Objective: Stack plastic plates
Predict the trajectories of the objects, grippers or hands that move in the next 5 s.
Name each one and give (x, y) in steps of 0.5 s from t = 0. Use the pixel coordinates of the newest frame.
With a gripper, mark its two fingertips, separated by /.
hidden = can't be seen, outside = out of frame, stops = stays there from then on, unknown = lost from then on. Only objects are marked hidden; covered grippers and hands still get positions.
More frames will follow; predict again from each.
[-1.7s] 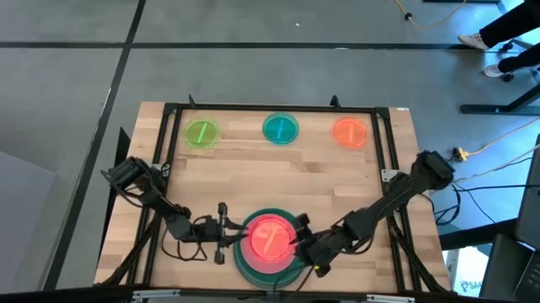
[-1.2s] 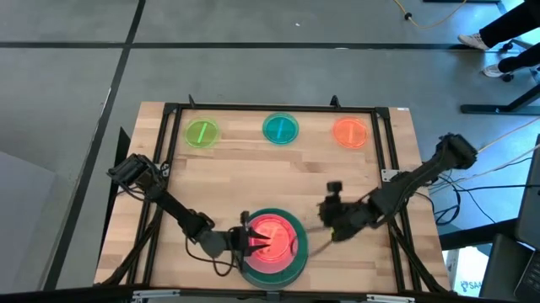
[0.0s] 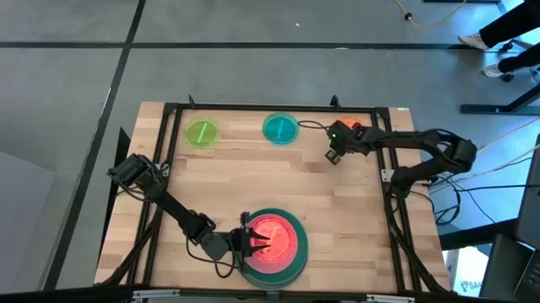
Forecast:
orange translucent plate: (349, 132) (349, 132) (344, 135) (317, 147) (292, 181) (279, 215) (272, 237) stops
robot's left gripper: (271, 240)/(271, 245) (271, 240)/(271, 245) (271, 240)/(270, 245) (271, 240)/(270, 245) (271, 240)/(270, 245) (265, 246)/(265, 252) (257, 244)/(257, 250) (252, 238)/(252, 244) (252, 239)/(252, 244) (256, 236)/(255, 241) (256, 235)/(256, 240)
robot's right gripper: (337, 145)/(342, 141) (337, 143)/(341, 139) (338, 142)/(338, 141) (318, 156)/(319, 156) (299, 196)/(299, 195) (297, 227)/(297, 227) (287, 247)/(287, 247) (281, 254)/(281, 254) (282, 256)/(279, 246) (292, 184)/(294, 172) (292, 155)/(294, 145)

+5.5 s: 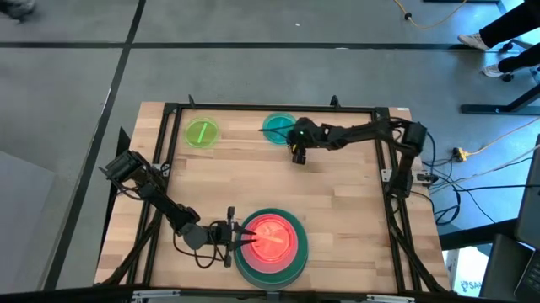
teal translucent plate: (280, 129) (281, 130) (281, 145) (272, 182) (271, 210) (269, 238) stops
robot's left gripper: (257, 235)/(256, 240) (257, 235)/(256, 240) (257, 235)/(256, 240) (256, 231)/(256, 236) (249, 229)/(249, 234) (249, 229)/(250, 234) (251, 227)/(251, 233) (256, 206)/(257, 211) (221, 166)/(223, 169) (213, 147)/(215, 151) (207, 144)/(208, 147)
robot's right gripper: (289, 147)/(291, 137) (289, 144)/(289, 141) (283, 157)/(283, 156) (281, 197)/(281, 197) (284, 242)/(284, 241) (282, 254)/(282, 254) (293, 268)/(287, 259) (317, 253)/(314, 243) (320, 243)/(318, 233) (320, 238)/(319, 228) (320, 237)/(319, 227)

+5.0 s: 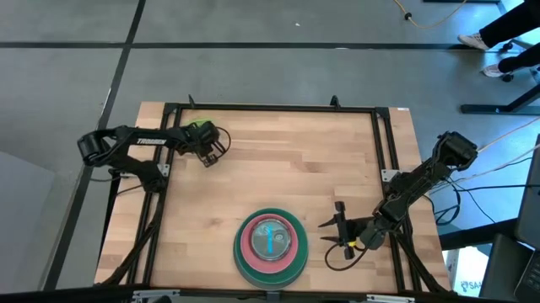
lime green translucent plate: (202, 133) (209, 136) (243, 161) (265, 214) (269, 229) stops
robot's left gripper: (207, 144)/(208, 147) (209, 146)/(209, 146) (244, 167)/(244, 167) (257, 231)/(257, 231) (263, 245)/(262, 248) (258, 246)/(255, 253) (252, 204)/(251, 211) (231, 174)/(231, 174) (220, 167)/(220, 168) (218, 168)/(218, 168) (217, 162)/(217, 162)
robot's right gripper: (320, 237)/(319, 227) (320, 236)/(319, 226) (320, 237)/(319, 227) (320, 238)/(318, 228) (319, 236)/(318, 226) (319, 237)/(318, 227) (309, 216)/(308, 206) (307, 178)/(307, 177) (322, 169)/(322, 169) (334, 161)/(334, 161) (337, 159)/(337, 159)

